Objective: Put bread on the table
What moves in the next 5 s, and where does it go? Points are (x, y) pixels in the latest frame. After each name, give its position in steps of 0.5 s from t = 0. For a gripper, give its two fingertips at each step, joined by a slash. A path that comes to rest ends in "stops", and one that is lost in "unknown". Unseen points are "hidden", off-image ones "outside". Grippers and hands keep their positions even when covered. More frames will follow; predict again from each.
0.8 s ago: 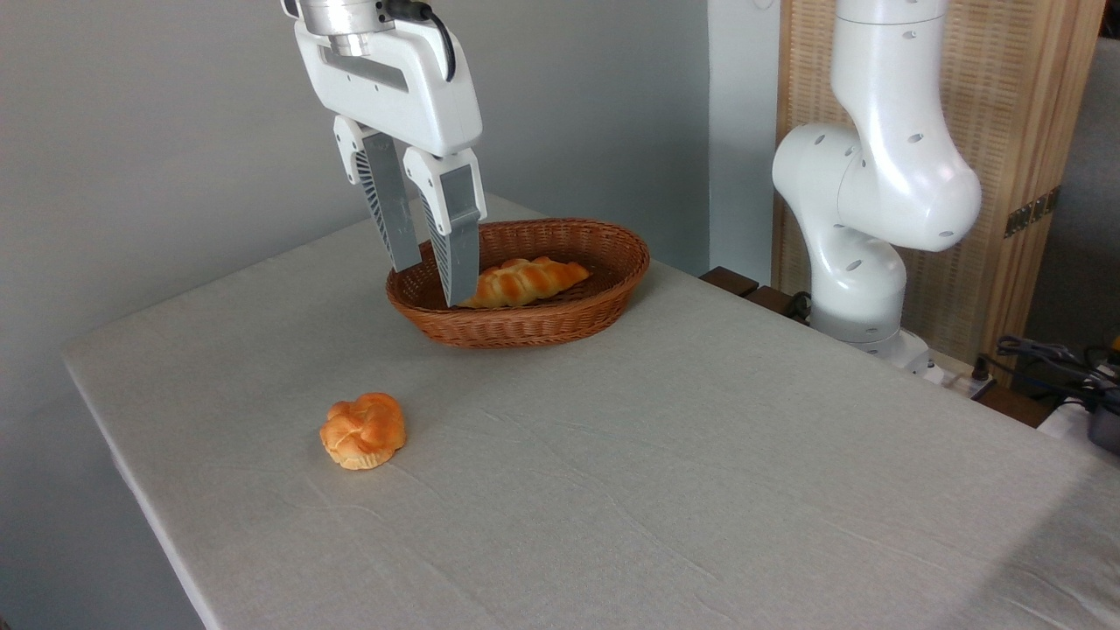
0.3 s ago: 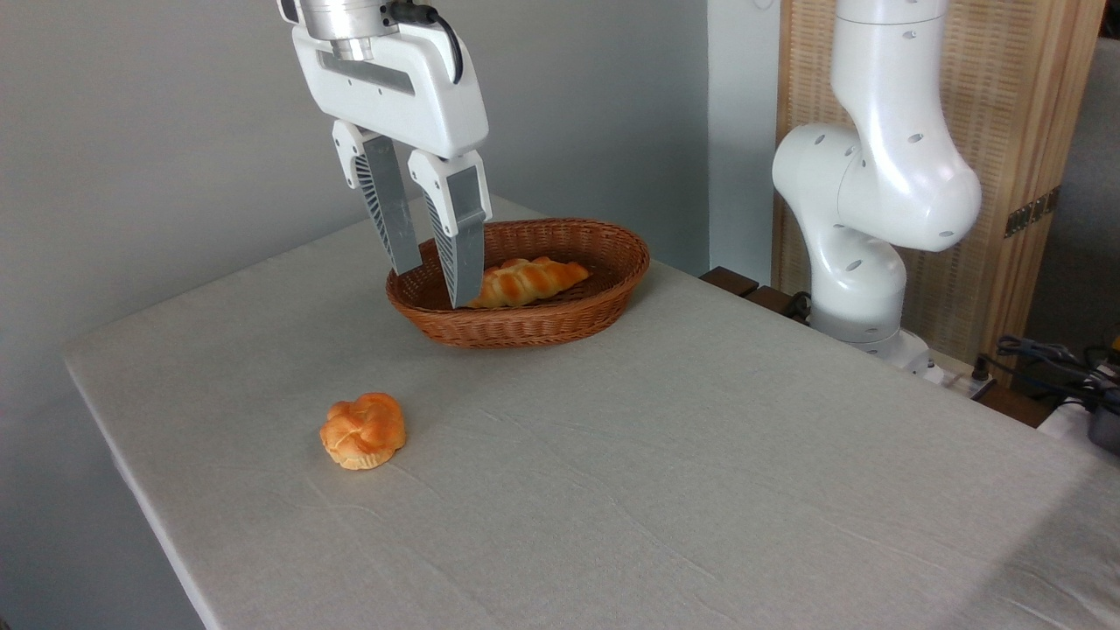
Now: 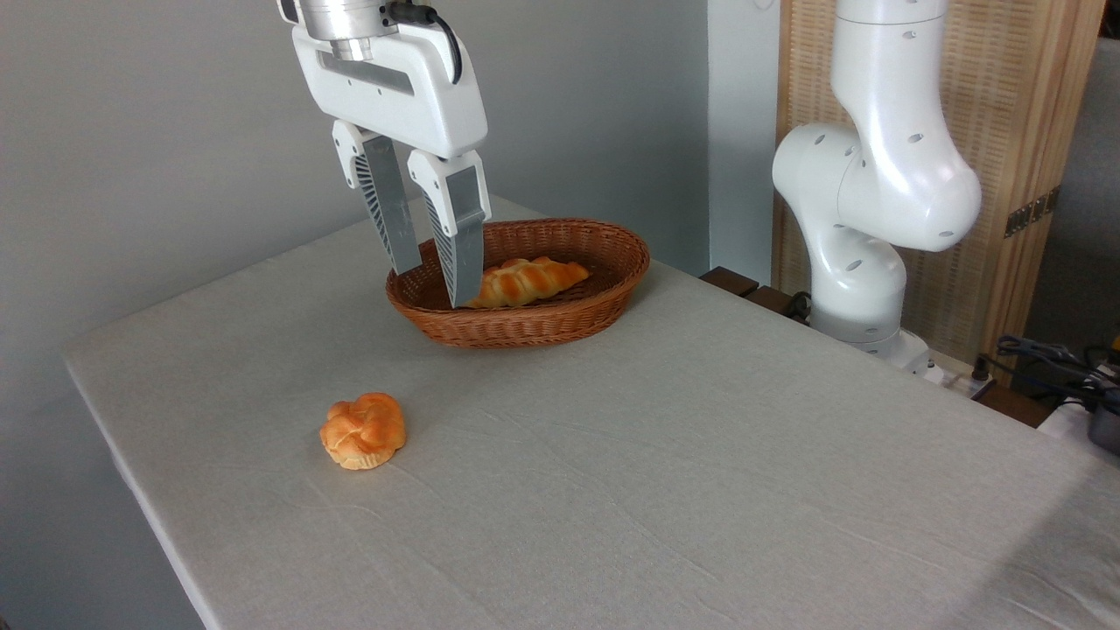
long braided bread: (520, 283) (520, 283) (520, 283) (520, 283) (520, 283) (520, 283) (520, 283) (519, 283) (516, 281) (509, 279) (510, 326)
robot gripper: (408, 270)/(465, 304) (432, 245)/(483, 277) (439, 226)/(467, 256) (460, 243)/(481, 274) (481, 261)/(495, 292) (490, 277)/(506, 306) (499, 290)/(518, 320) (500, 292)/(513, 314) (498, 291)/(507, 306) (489, 285)/(499, 302) (486, 329)/(502, 348)

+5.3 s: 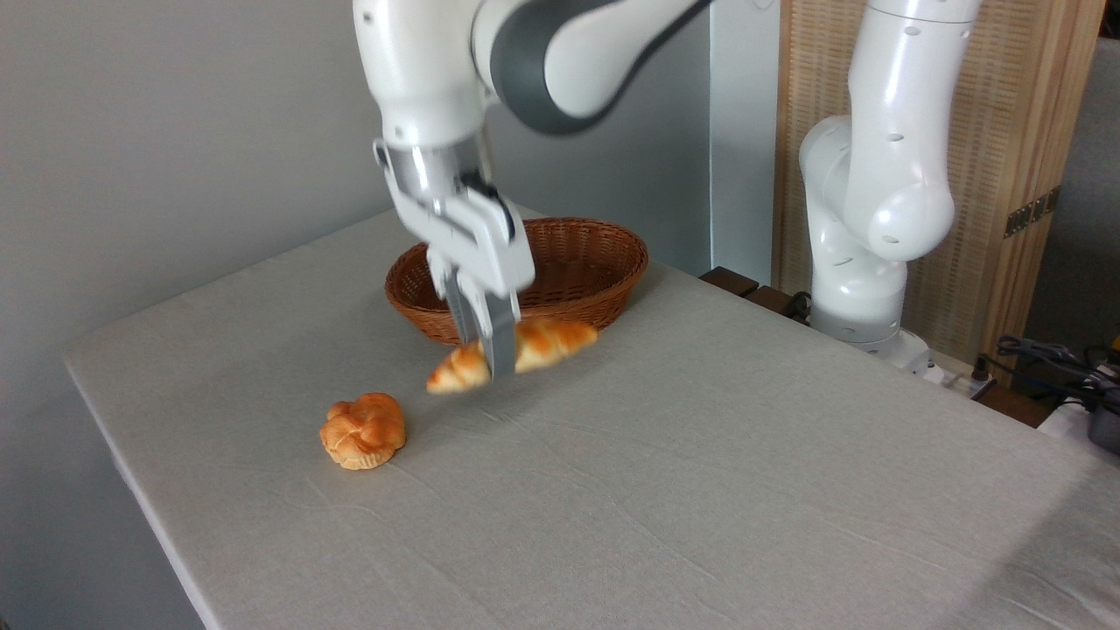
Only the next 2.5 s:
long braided bread: (511, 353) (527, 432) (530, 449) stops
robot gripper: (485, 355)/(504, 376) (488, 428)/(526, 468) (455, 422)/(505, 460) (407, 303)/(467, 337) (394, 278)/(456, 309) (396, 281)/(460, 312)

